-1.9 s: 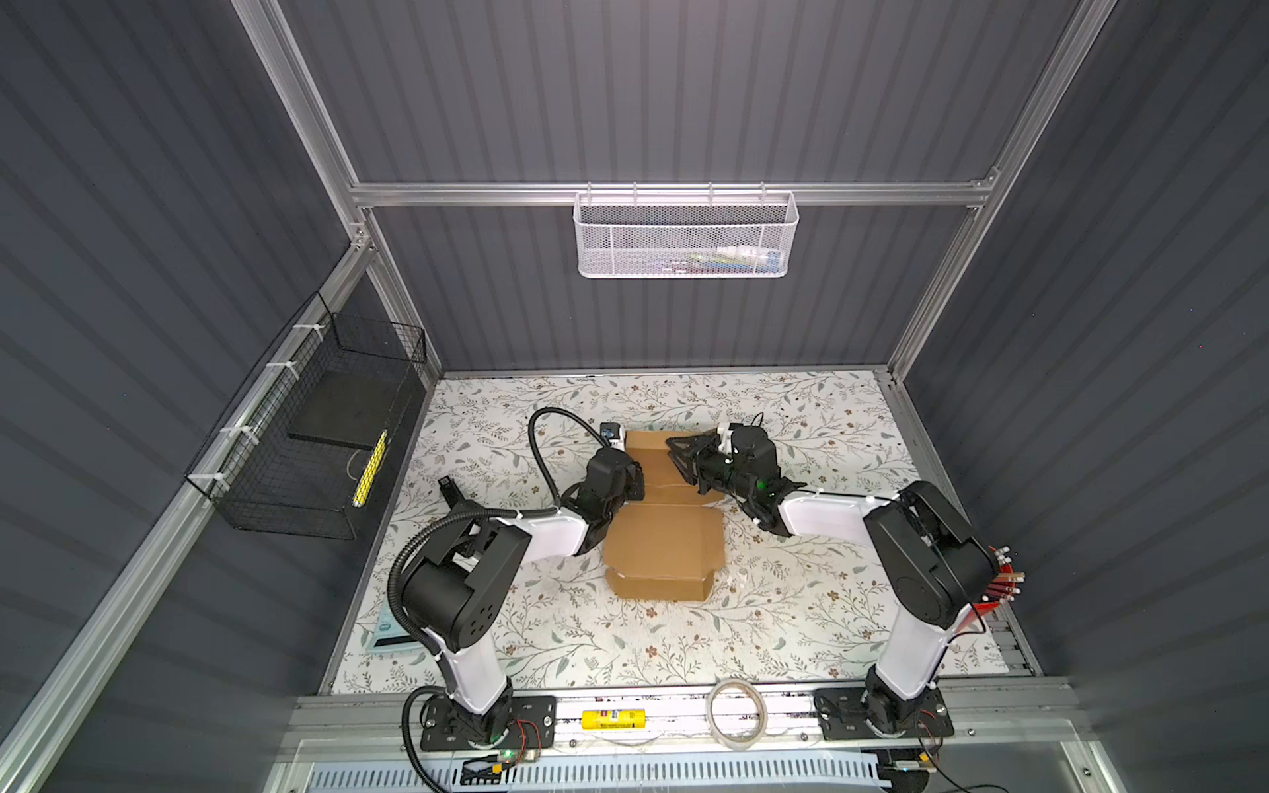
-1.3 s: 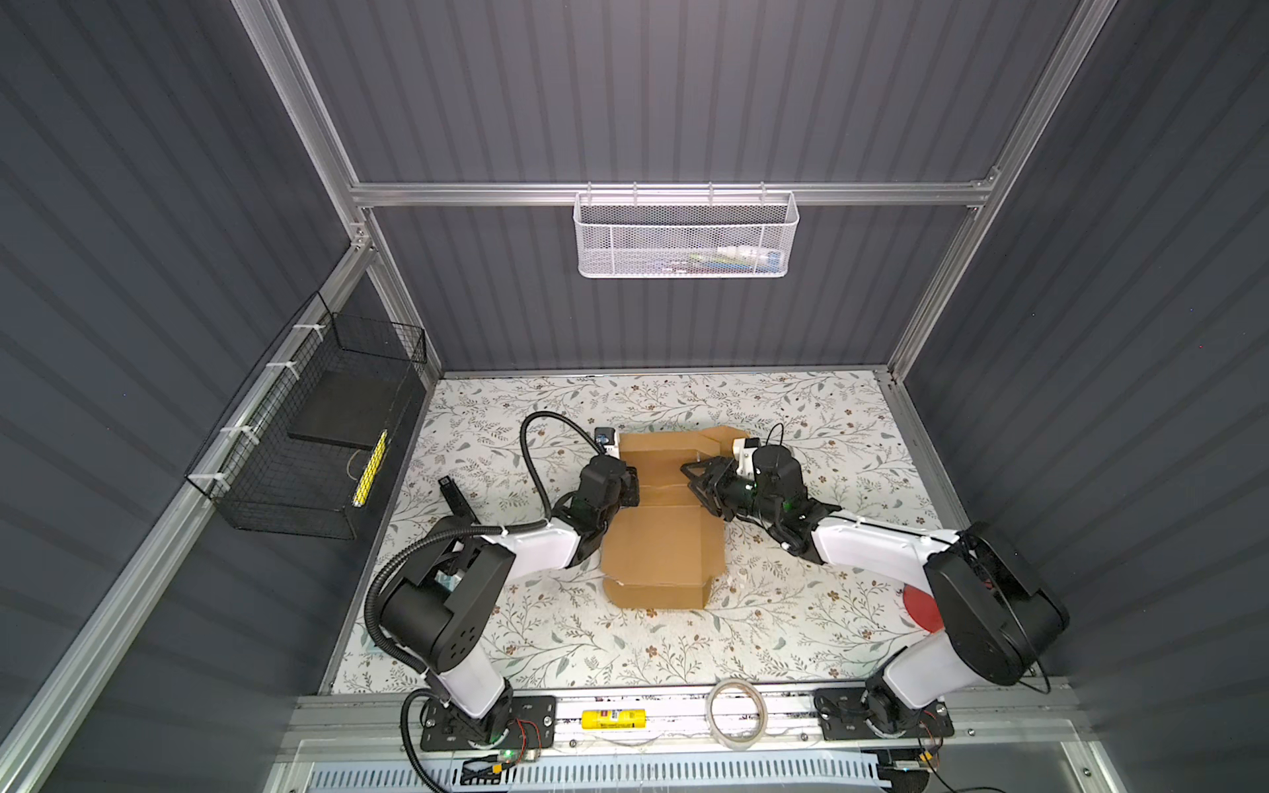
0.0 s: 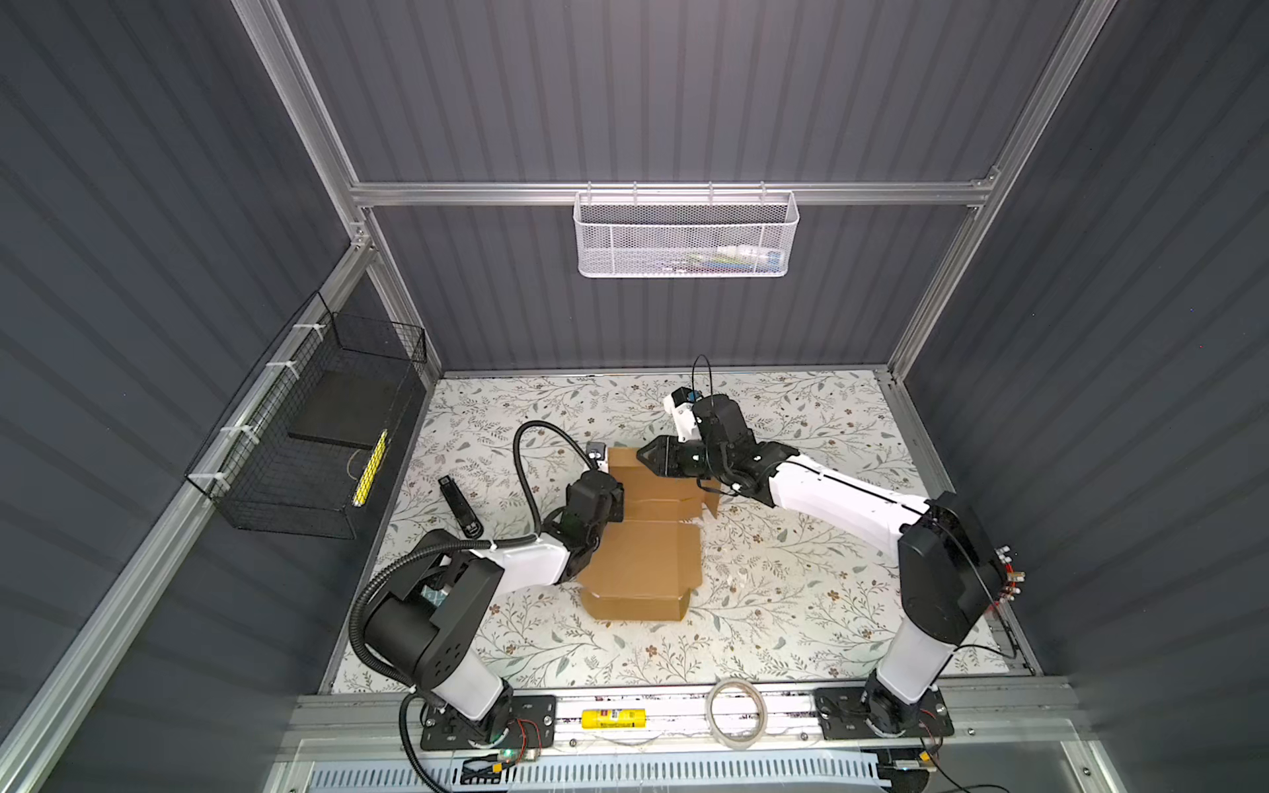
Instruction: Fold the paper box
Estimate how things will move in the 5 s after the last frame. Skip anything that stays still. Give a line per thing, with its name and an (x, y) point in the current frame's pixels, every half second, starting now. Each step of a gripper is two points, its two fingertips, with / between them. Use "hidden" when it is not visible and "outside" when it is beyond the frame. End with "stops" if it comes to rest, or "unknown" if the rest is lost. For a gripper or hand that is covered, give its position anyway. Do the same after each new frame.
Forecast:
robot's right gripper: (637, 455)/(648, 455) (632, 455)/(642, 456) (632, 456)/(642, 457) (632, 456)/(643, 457) (634, 455)/(644, 456) (634, 456)/(644, 457) (634, 456)/(644, 457) (636, 455)/(646, 456) (636, 454)/(648, 455) (650, 456)/(675, 455) (669, 461)/(700, 459)

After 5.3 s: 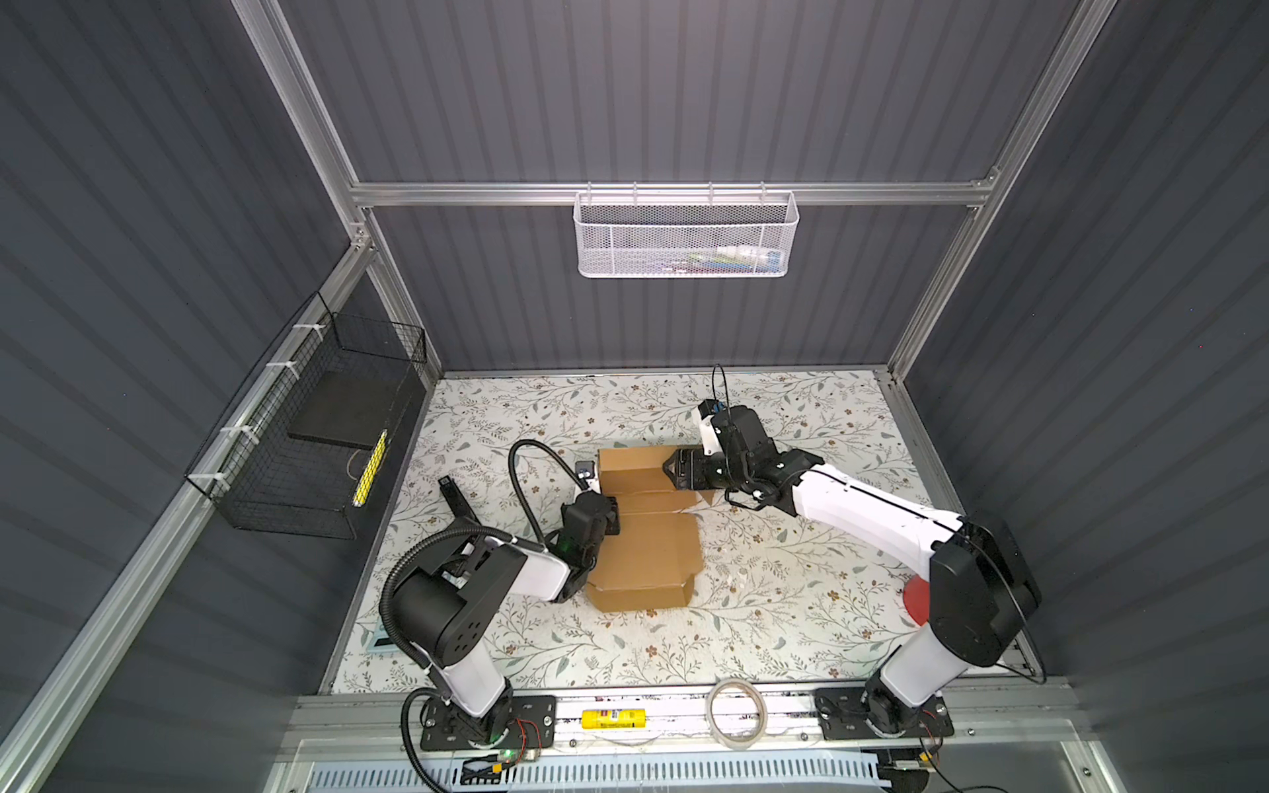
robot's right gripper: (664, 467)/(695, 466) (649, 458)/(678, 459) (648, 458)/(676, 460) (670, 477)/(700, 477) (667, 489)/(697, 489) (671, 496)/(702, 495) (674, 498)/(705, 499) (675, 500)/(706, 501) (671, 502)/(700, 501) (656, 494)/(685, 492) (647, 489)/(676, 485)

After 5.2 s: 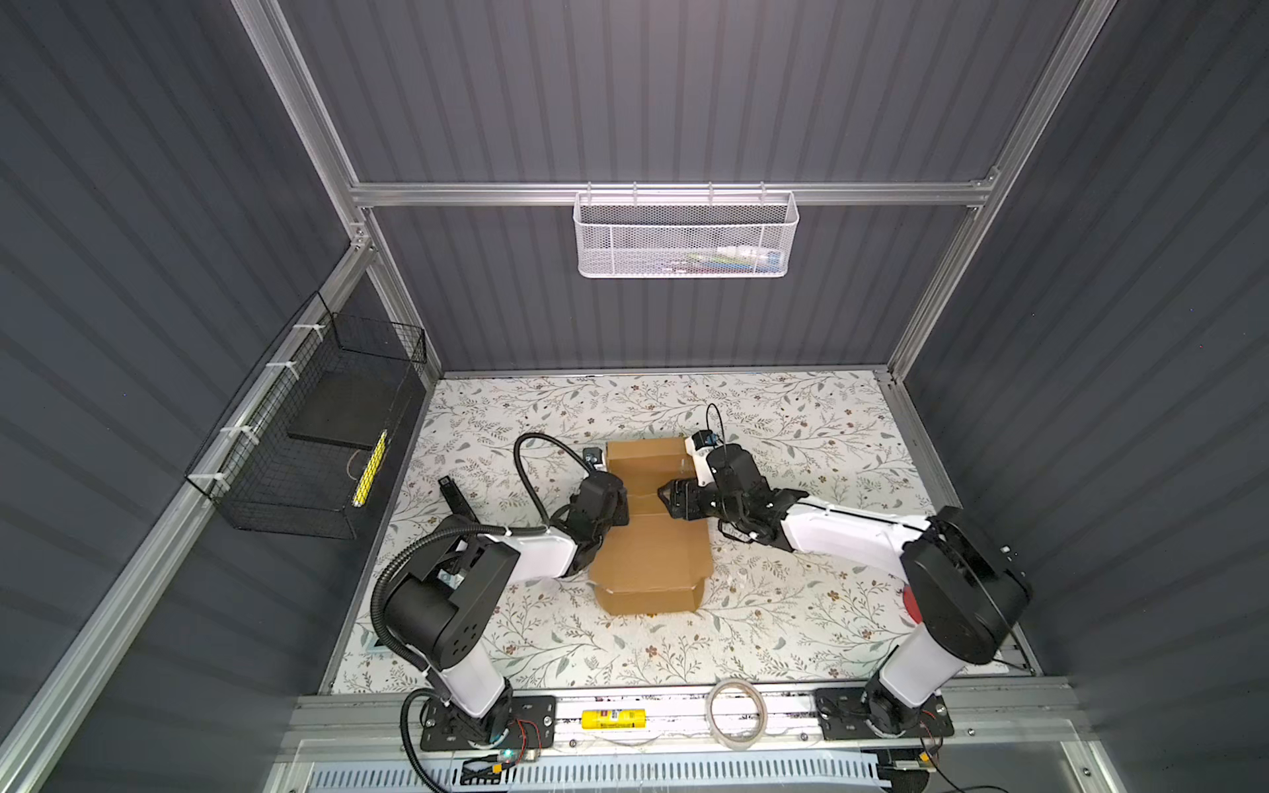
robot's right gripper: (658, 492)/(687, 488) (709, 481)/(735, 479) (707, 484)/(729, 482) (704, 480)/(714, 479) (707, 481)/(713, 480) (701, 481)/(707, 481) (694, 485)/(701, 484) (691, 496)/(697, 496) (691, 498)/(699, 497) stops

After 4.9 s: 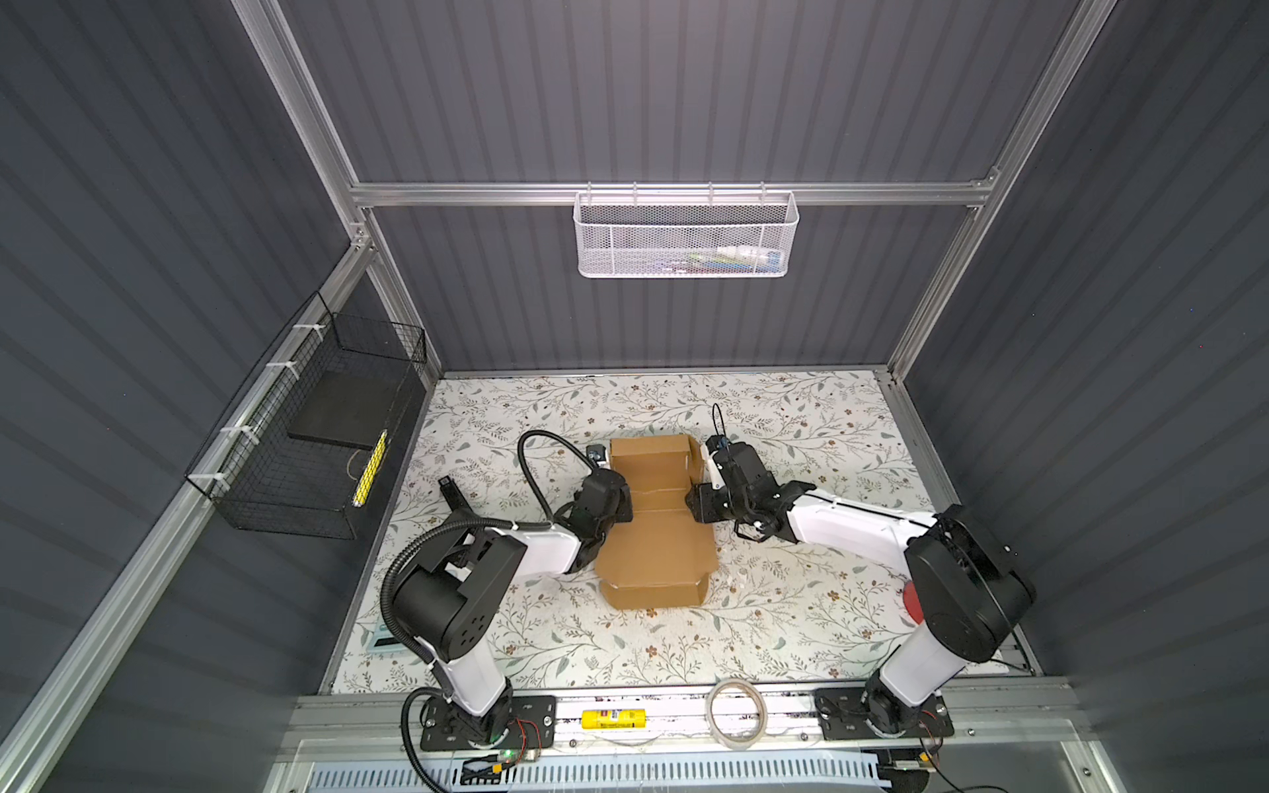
robot's right gripper: (686, 500)/(707, 497) (697, 502)/(721, 498) (723, 489)/(746, 486) (707, 496)/(728, 490) (692, 480)/(712, 472) (678, 475)/(694, 468) stops

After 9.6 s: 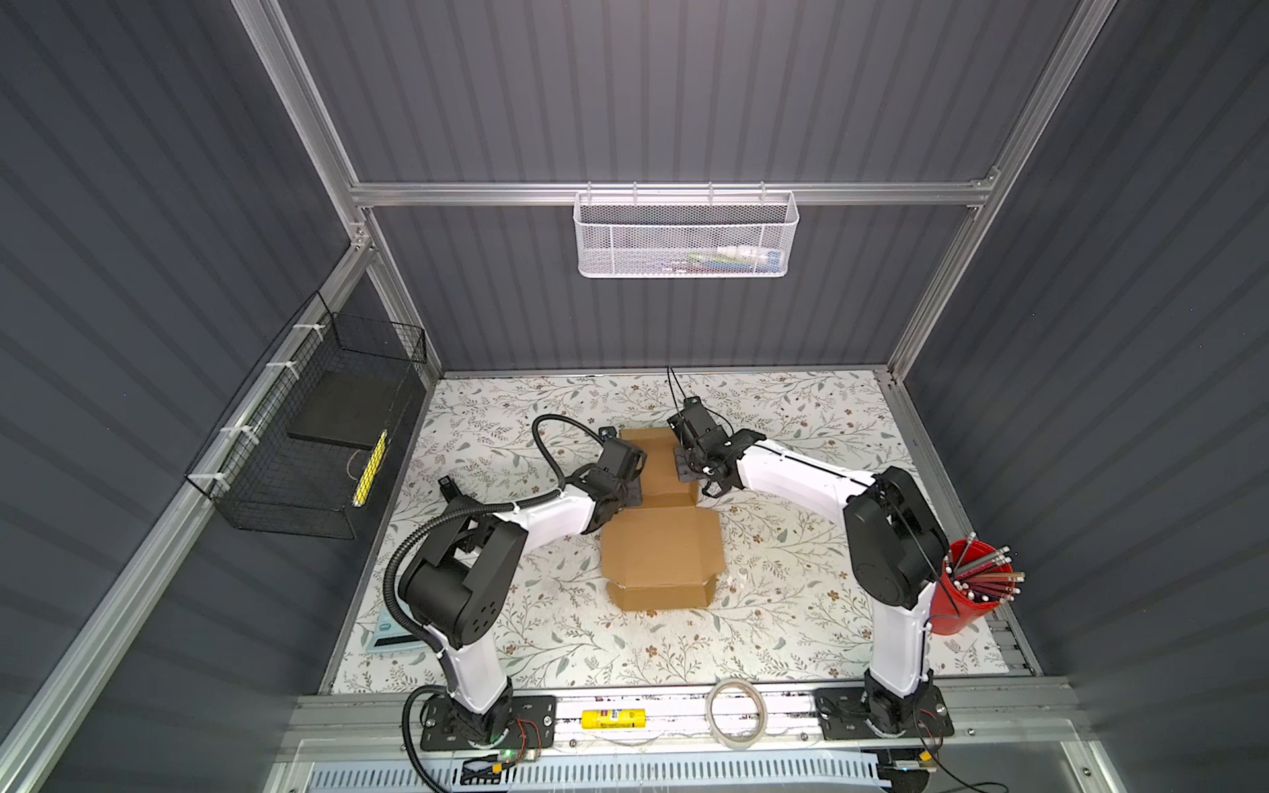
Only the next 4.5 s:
robot's left gripper: (620, 484)/(624, 483) (611, 487)/(625, 486) (610, 487)/(630, 487) (616, 473)/(638, 474) (611, 463)/(634, 464) (598, 460)/(621, 460) (594, 467)/(617, 467) (593, 473)/(615, 473) (590, 475)/(611, 474) (570, 470)/(594, 468)
robot's right gripper: (693, 458)/(696, 457) (692, 459)/(696, 459) (694, 462)/(698, 462) (689, 468)/(693, 468) (686, 471)/(691, 470) (687, 479)/(694, 478) (687, 483)/(697, 480) (688, 484)/(702, 480) (687, 483)/(703, 480) (684, 470)/(701, 466)

